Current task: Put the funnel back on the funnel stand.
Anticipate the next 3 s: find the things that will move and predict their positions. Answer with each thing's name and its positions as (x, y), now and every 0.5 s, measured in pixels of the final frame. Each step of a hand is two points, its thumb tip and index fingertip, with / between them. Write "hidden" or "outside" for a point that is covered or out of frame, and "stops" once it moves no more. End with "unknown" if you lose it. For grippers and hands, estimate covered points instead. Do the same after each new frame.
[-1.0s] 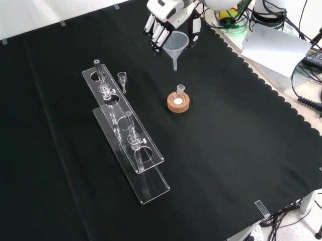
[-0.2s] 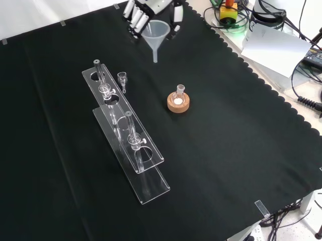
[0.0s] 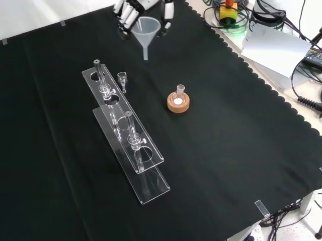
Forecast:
translucent plastic funnel: (146, 32) (121, 31) (107, 38) (102, 46) (98, 54) (96, 65) (96, 69)
five-fingered robot hand: (160, 35)/(125, 38) (136, 35)/(99, 37) (122, 42)/(84, 44) (118, 50)/(80, 52) (113, 58)/(76, 61) (117, 61)/(72, 63) (124, 60)/(74, 61)

